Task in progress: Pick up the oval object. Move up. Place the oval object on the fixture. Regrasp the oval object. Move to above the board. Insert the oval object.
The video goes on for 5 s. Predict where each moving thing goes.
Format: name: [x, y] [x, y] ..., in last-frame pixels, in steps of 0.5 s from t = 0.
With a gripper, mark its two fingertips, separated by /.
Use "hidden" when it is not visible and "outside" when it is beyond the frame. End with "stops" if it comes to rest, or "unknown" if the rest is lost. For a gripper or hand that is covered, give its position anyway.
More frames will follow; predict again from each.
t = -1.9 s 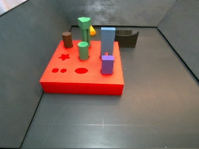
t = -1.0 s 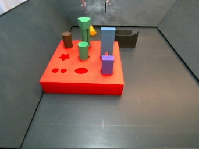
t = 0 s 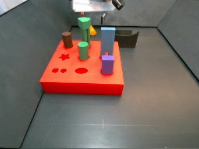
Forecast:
orange oval peg: [92, 30] [92, 30] [92, 30] [92, 30] [92, 30] [92, 28] [93, 22] [93, 14] [93, 6] hidden [106, 0]
gripper: [102, 25]/[87, 26] [100, 29]/[86, 30] [100, 32]/[86, 33] [96, 32]/[90, 33] [96, 31]/[90, 31] [97, 32]/[90, 32] [97, 25]/[90, 25] [98, 17]/[90, 17] [98, 9]/[90, 9] outside outside

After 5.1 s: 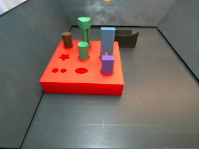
orange oval peg: [106, 0] [115, 1] [122, 1] [124, 2] [124, 11] [123, 20] [122, 31] [122, 35] stops
gripper: outside [120, 2]/[111, 3] [127, 4]/[117, 5] [132, 4]/[122, 5] [132, 4]/[122, 5] [130, 18]/[121, 18] [129, 32]/[120, 32] [132, 35]/[117, 35] [136, 25]/[117, 24] [139, 11]/[118, 10] [143, 2]/outside

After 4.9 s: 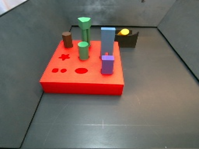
orange oval peg: [122, 35] [122, 35] [122, 35] [122, 35] [122, 35] [122, 35] [122, 35] [122, 35] [122, 35] [123, 30] [127, 19]
gripper: [143, 2]/outside [143, 2]/outside [141, 2]/outside [140, 1]/outside outside outside [136, 5]/[115, 4] [133, 20]/[114, 20] [131, 32]/[113, 32] [128, 29]/[120, 29] [132, 15]/[123, 15]

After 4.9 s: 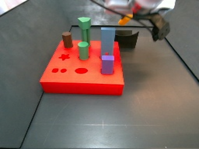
orange oval peg: [127, 19] hidden hidden hidden hidden hidden hidden hidden [88, 18] [86, 32] [85, 46]
gripper: [131, 18]/[122, 18] [134, 3]/[125, 2] outside outside outside outside outside outside [99, 10]/[83, 7] [94, 29]/[79, 28] [96, 44]/[82, 43]

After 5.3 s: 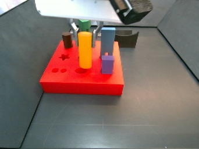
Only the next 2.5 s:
orange oval peg: [85, 50] [85, 53] [82, 55] [79, 56] [80, 60] [81, 66]
gripper: [94, 47]/[80, 46] [95, 50]/[81, 49] [91, 52]/[78, 51] [86, 52]/[73, 51] [88, 57]/[75, 56] [89, 64]/[77, 64]

